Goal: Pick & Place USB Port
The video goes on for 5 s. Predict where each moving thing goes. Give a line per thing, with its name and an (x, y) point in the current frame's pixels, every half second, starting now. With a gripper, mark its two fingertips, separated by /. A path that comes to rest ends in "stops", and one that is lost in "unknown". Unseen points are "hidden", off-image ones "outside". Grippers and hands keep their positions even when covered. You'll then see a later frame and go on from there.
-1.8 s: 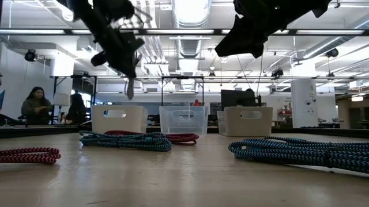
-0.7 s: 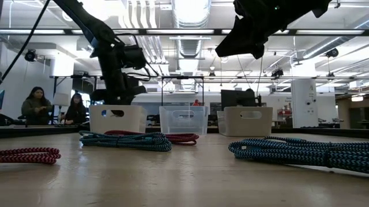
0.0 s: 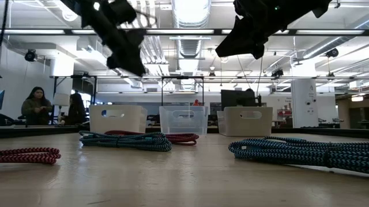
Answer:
blue braided cable: (126, 141) (126, 141) (126, 141) (126, 141) (134, 131) (154, 107) (175, 83) (185, 75) (188, 84) (187, 103) (184, 113)
robot's left gripper: (140, 76)/(143, 74) (149, 48)/(148, 43) (143, 61)/(136, 54) (143, 120)/(135, 117) (136, 149)/(129, 149) (149, 126)/(148, 125) (191, 73)/(191, 72) (193, 73)/(194, 73) (188, 83)/(189, 83) (188, 102)/(189, 102) (186, 114)/(188, 114)
robot's right gripper: (217, 53)/(218, 55) (217, 53)/(218, 55) (217, 53)/(218, 55) (217, 53)/(218, 55) (218, 55)/(219, 58) (219, 58)/(220, 60) (225, 70)/(226, 72) (232, 82)/(234, 84) stops

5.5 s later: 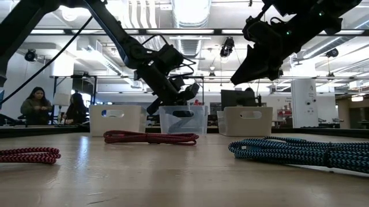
blue braided cable: (182, 122) (180, 126) (180, 130) stops
blue braided cable with teal plug: (323, 147) (323, 147) (323, 147) (323, 147) (324, 146) (324, 145) (261, 111) (199, 77) (186, 80) (181, 103) (185, 118)
robot's left gripper: (185, 119)/(188, 118) (185, 116)/(190, 115) (189, 90)/(193, 88) (188, 76)/(191, 73) (185, 77)/(188, 75) (186, 61)/(189, 59) (173, 29)/(175, 25) (159, 24)/(161, 21) (159, 35)/(160, 32) (159, 37)/(161, 33) (159, 39)/(160, 35)
robot's right gripper: (232, 82)/(233, 83) (232, 82)/(233, 84) (250, 85)/(250, 88) (289, 120)/(284, 126) (295, 150)/(288, 153) (286, 147)/(285, 148) (214, 97)/(214, 97) (174, 60)/(175, 61) (176, 64)/(177, 65) (172, 93)/(173, 93) (173, 110)/(174, 110)

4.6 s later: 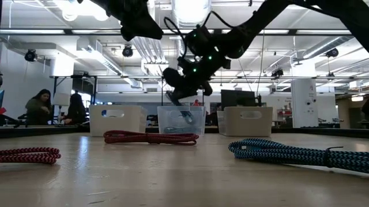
blue braided cable with teal plug: (180, 108) (186, 120) (186, 121) (183, 124) stops
blue braided cable: (306, 156) (306, 156) (306, 156) (306, 156) (306, 156) (306, 156) (306, 156) (306, 156) (306, 156) (283, 138) (255, 115)
robot's left gripper: (159, 37)/(161, 33) (159, 40)/(160, 37) (158, 41)/(159, 38) (158, 41)/(159, 38) (158, 41)/(159, 38) (158, 42)/(159, 39) (158, 42)/(159, 38) (158, 42)/(159, 38) (157, 43)/(159, 39) (155, 45)/(157, 42) (155, 46)/(156, 43)
robot's right gripper: (171, 98)/(173, 98) (173, 110)/(175, 111) (173, 111)/(175, 111) (170, 110)/(175, 110) (164, 98)/(170, 100) (182, 92)/(185, 94) (221, 91)/(222, 97) (260, 95)/(261, 103) (269, 130)/(270, 136) (272, 156)/(269, 160) (229, 131)/(229, 131)

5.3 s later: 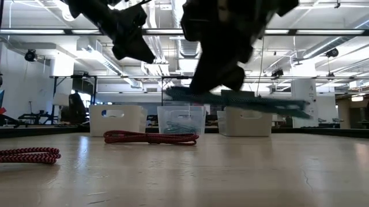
blue braided cable: (238, 102) (214, 100) (190, 97) (178, 110) (180, 120) (181, 124) stops
robot's left gripper: (151, 60)/(152, 57) (153, 62)/(155, 59) (158, 56)/(160, 53) (158, 56)/(159, 53) (158, 55)/(160, 52) (158, 56)/(159, 53) (156, 58)/(158, 55) (148, 58)/(148, 54) (141, 52)/(140, 47) (144, 50)/(143, 45) (144, 50)/(143, 46)
robot's right gripper: (191, 94)/(191, 94) (180, 61)/(180, 61) (171, 69)/(171, 69) (168, 100)/(168, 100) (172, 86)/(174, 88) (174, 85)/(178, 88) (170, 89)/(173, 92) (177, 92)/(179, 94) (172, 99)/(174, 100) (171, 127)/(173, 127) (168, 145)/(170, 144)

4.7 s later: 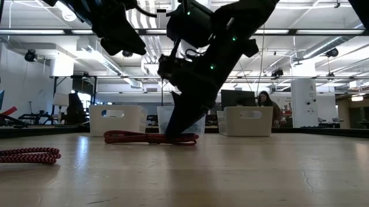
red braided cable: (151, 138) (150, 138) (190, 103) (221, 75) (243, 105) (247, 117) hidden hidden hidden hidden hidden
robot's left gripper: (144, 50)/(143, 45) (143, 52)/(142, 48) (140, 59)/(139, 54) (142, 57)/(142, 52) (142, 57)/(142, 52) (142, 57)/(142, 52) (142, 56)/(142, 52) (142, 56)/(142, 52) (142, 56)/(142, 52) (138, 51)/(136, 46) (97, 59)/(93, 49)
robot's right gripper: (167, 136)/(170, 136) (169, 143)/(170, 142) (205, 102)/(205, 102) (231, 75)/(231, 75) (251, 104)/(251, 104) (249, 119)/(249, 119) (249, 124)/(250, 124) (249, 127)/(252, 127) (233, 115)/(238, 115) (208, 89)/(211, 90) (202, 79)/(205, 80)

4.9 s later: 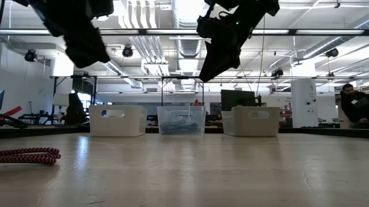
red braided cable: (26, 156) (26, 156) (26, 156) (16, 161) (11, 165) (58, 124) (130, 14) (162, 9) (160, 10) (159, 12) (164, 13)
robot's left gripper: (109, 56)/(105, 47) (58, 66)/(46, 49) (15, 128)/outside (5, 154)/outside outside (89, 120)/(89, 120) outside outside outside stops
robot's right gripper: (202, 79)/(204, 80) (203, 78)/(205, 80) (208, 85)/(209, 87) (210, 88)/(211, 90) (210, 88)/(211, 89) (208, 79)/(208, 80) (195, 15)/(195, 19) (182, 5)/(182, 9) (170, 4)/(170, 10) (169, 3)/(170, 11) (170, 6)/(170, 15)

